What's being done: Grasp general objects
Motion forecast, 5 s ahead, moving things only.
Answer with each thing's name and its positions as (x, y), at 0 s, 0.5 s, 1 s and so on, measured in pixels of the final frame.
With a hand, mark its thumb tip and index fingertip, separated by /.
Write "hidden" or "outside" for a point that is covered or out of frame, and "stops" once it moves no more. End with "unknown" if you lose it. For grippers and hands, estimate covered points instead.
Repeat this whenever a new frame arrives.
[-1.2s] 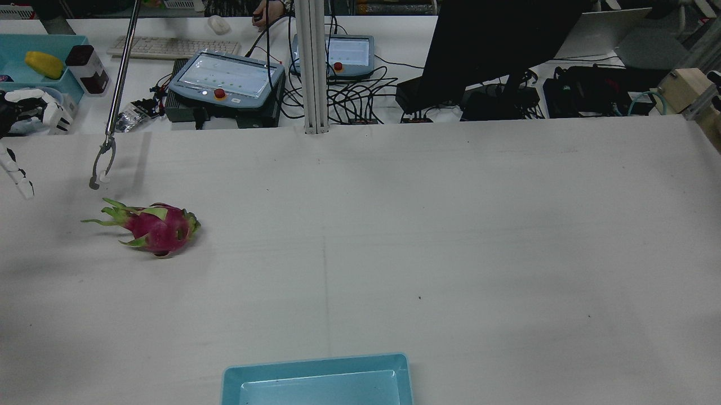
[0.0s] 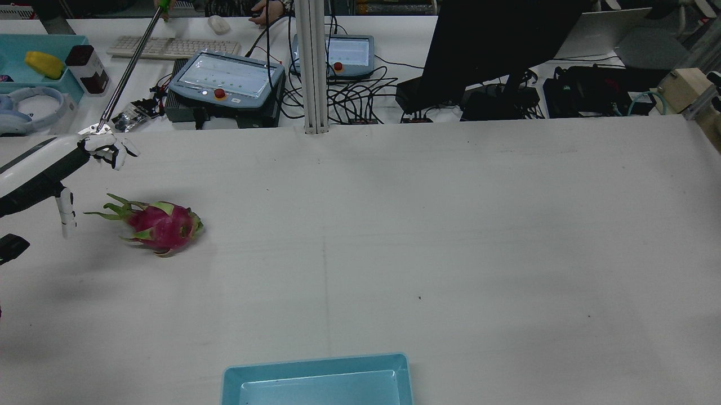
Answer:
pink dragon fruit: (161, 226) (161, 226) (161, 226) (161, 226) (161, 226) (161, 226) (159, 230) (151, 234) (147, 235) (191, 231) (236, 227)
long metal reacher tool: (126, 74) (124, 78) (123, 78) (117, 54) hidden hidden hidden hidden hidden hidden hidden
white five-fingered robot hand: (68, 236)/(135, 155) (105, 235)/(171, 154) (124, 243)/(165, 172) (138, 258)/(175, 189) (144, 268)/(178, 202) (145, 270)/(177, 205) (151, 276)/(184, 210) (150, 278)/(196, 204) (144, 280)/(178, 219) (179, 274)/(222, 214) (213, 268)/(267, 208)

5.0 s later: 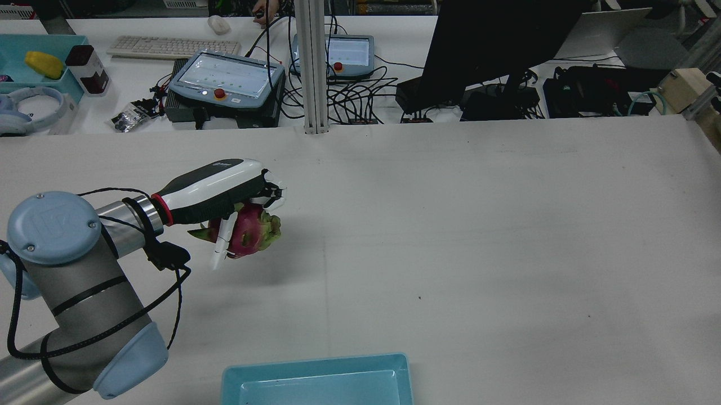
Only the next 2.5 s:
pink dragon fruit: (239, 227) (279, 271) (319, 314) (359, 357) hidden hidden
white five-fingered robot hand: (215, 268)/(269, 208) (242, 310)/(300, 247) (269, 353)/(332, 287) (295, 396)/(363, 326) outside outside

